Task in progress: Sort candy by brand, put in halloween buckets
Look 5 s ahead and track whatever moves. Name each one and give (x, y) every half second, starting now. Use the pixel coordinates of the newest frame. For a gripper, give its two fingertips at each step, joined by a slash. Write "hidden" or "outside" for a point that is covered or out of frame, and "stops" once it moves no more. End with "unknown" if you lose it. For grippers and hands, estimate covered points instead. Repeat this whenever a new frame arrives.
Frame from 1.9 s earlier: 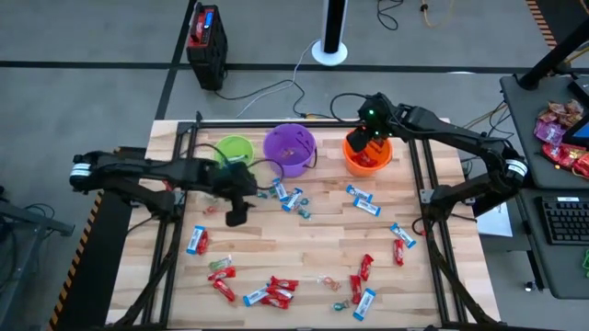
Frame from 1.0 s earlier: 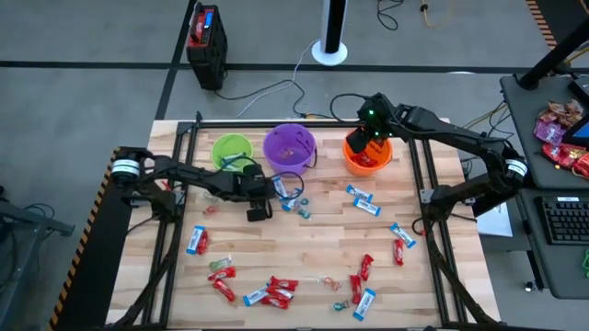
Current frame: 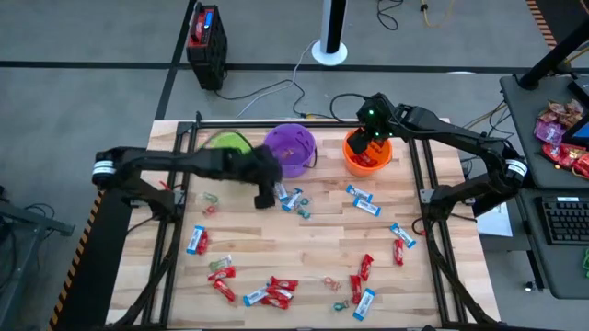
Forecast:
red KitKat bar: (202, 243) (202, 243) (202, 243) (202, 243) (202, 243) (202, 243) (202, 244) (201, 244) (207, 246) (223, 246) (225, 247)
robot's left gripper: (281, 178)/(281, 178) (288, 133)/(288, 133) (282, 137)/(285, 142) (211, 196)/(217, 199) (206, 231)/(212, 233) (212, 233)/(219, 235) (198, 233)/(204, 236) (195, 235)/(201, 237) (206, 238)/(207, 238) (219, 232)/(219, 232) (219, 240)/(229, 242)
robot's right gripper: (355, 135)/(362, 129) (354, 135)/(361, 130) (354, 136)/(362, 130) (355, 137)/(362, 131) (354, 138)/(361, 132) (353, 139)/(359, 134) (353, 140)/(359, 134) (352, 141)/(359, 135) (352, 141)/(359, 135) (352, 141)/(359, 136) (353, 147)/(360, 141)

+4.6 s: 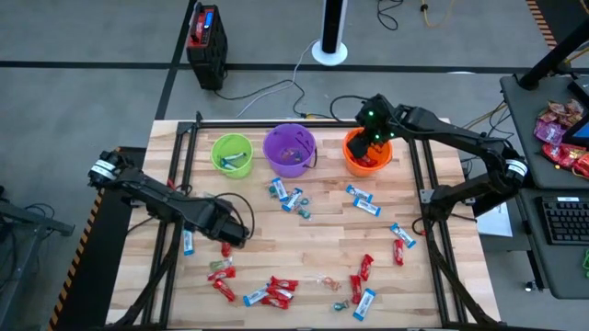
red KitKat bar: (226, 246) (225, 247) (223, 248) (253, 205) (283, 161) (314, 118) (317, 116) (324, 115) (351, 124) (363, 151) (364, 157)
robot's left gripper: (220, 234)/(221, 234) (221, 241)/(232, 243) (223, 242)/(229, 243) (248, 223)/(249, 223) (292, 120)/(293, 122) (319, 113)/(319, 114) (323, 114)/(323, 116) (321, 111)/(321, 113) (317, 107)/(317, 114) (298, 121)/(300, 127) (237, 136)/(244, 144)
robot's right gripper: (353, 142)/(359, 136) (353, 148)/(359, 143) (353, 149)/(360, 143) (351, 147)/(357, 141) (345, 136)/(349, 128) (328, 128)/(330, 119) (313, 125)/(316, 114) (309, 120)/(309, 119) (350, 133)/(351, 133) (362, 147)/(369, 144) (356, 196)/(361, 191)

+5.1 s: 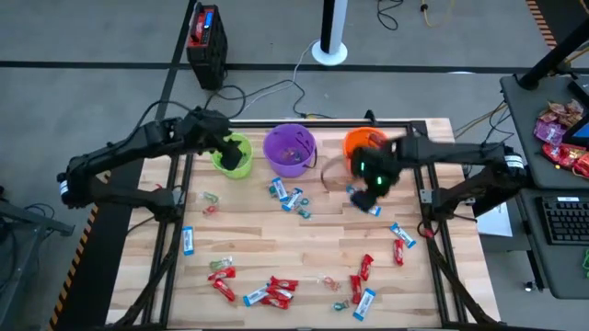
blue and white candy bar: (367, 206) (367, 206) (367, 206) (366, 206) (357, 203) (323, 191) (294, 184) (279, 190) (278, 179) (283, 134) hidden
robot's left gripper: (232, 134)/(240, 142) (233, 131)/(240, 141) (234, 127)/(240, 137) (242, 127)/(249, 136) (250, 146)/(253, 156) (279, 165)/(276, 176) (292, 172)/(286, 182) (280, 186)/(279, 187) (278, 170)/(278, 171) (286, 130)/(286, 130) (273, 137)/(273, 138)
robot's right gripper: (362, 209)/(368, 203) (367, 221)/(372, 213) (372, 213)/(378, 205) (372, 212)/(375, 207) (361, 216)/(363, 213) (321, 199)/(321, 197) (295, 190)/(294, 187) (281, 193)/(279, 191) (281, 177)/(281, 174) (310, 114)/(318, 108) (333, 80)/(342, 74)

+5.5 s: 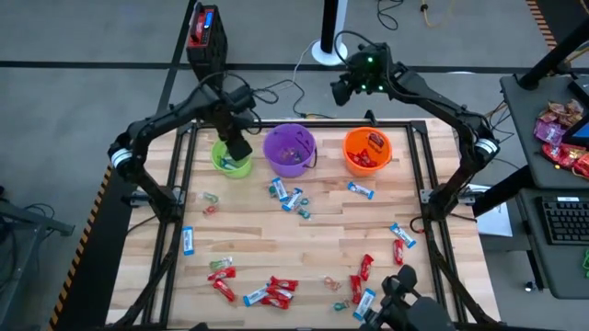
small teal wrapped candy: (304, 213) (304, 213) (304, 213) (304, 213) (304, 213) (304, 213) hidden hidden hidden (293, 133) (290, 150)
robot's left gripper: (236, 147)/(237, 148) (238, 150)/(241, 154) (244, 136)/(247, 142) (243, 148)/(245, 154) (244, 150)/(246, 156) (245, 150)/(247, 156) (247, 150)/(250, 156) (247, 141)/(251, 147) (252, 121)/(257, 127) (247, 126)/(252, 131) (218, 148)/(224, 152)
robot's right gripper: (330, 85)/(338, 78) (325, 96)/(332, 89) (322, 159)/(327, 150) (309, 206)/(311, 195) (307, 220)/(311, 210) (307, 217)/(308, 214) (320, 175)/(321, 174) (353, 131)/(353, 131) (360, 122)/(360, 122) (299, 132)/(299, 132) (298, 136)/(300, 132)

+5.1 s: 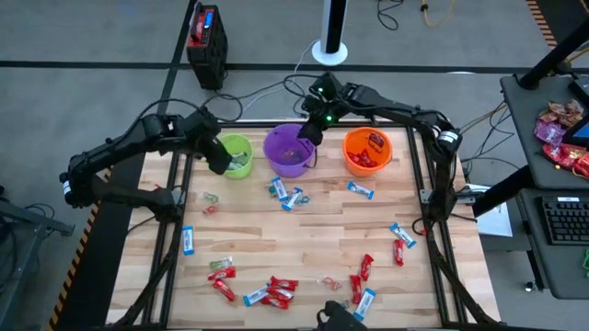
small pink wrapped candy: (210, 211) (210, 211) hidden hidden hidden (235, 165) (244, 158) (259, 147) (262, 147) (263, 145) (291, 141)
robot's left gripper: (215, 150)/(221, 155) (206, 182)/(214, 187) (209, 201)/(217, 209) (208, 208)/(215, 215) (215, 210)/(216, 211) (235, 194)/(236, 195) (245, 146)/(245, 147) (262, 148)/(262, 148) (272, 151)/(272, 151) (271, 145)/(272, 149) (268, 143)/(270, 153)
robot's right gripper: (298, 136)/(300, 132) (300, 126)/(304, 120) (299, 127)/(303, 122) (298, 129)/(302, 123) (297, 130)/(301, 124) (298, 131)/(301, 125) (269, 140)/(267, 131) (267, 145)/(263, 136) (264, 147)/(262, 142) (263, 145)/(263, 145) (273, 128)/(273, 128)

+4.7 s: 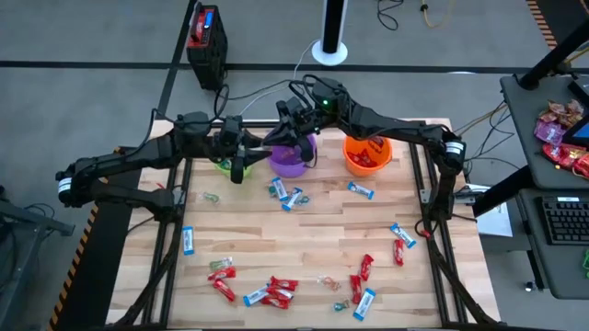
small pink wrapped candy: (264, 143) (309, 139) (350, 138) (317, 119) (295, 124) (293, 130) (292, 147) stops
robot's left gripper: (271, 144)/(272, 153) (262, 142)/(265, 151) (242, 123)/(250, 131) (238, 108)/(247, 115) (225, 126)/(234, 133) (217, 163)/(223, 171) (209, 191)/(212, 201) (209, 195)/(212, 205) (212, 198)/(216, 209) (195, 234)/(206, 236) (183, 235)/(189, 236)
robot's right gripper: (264, 142)/(264, 141) (291, 120)/(291, 120) (341, 133)/(342, 133) (311, 108)/(311, 108) (285, 119)/(285, 119) (287, 124)/(287, 123) (289, 129)/(290, 125) (288, 130)/(290, 124) (288, 132)/(289, 126) (287, 135)/(288, 129) (283, 144)/(284, 138)

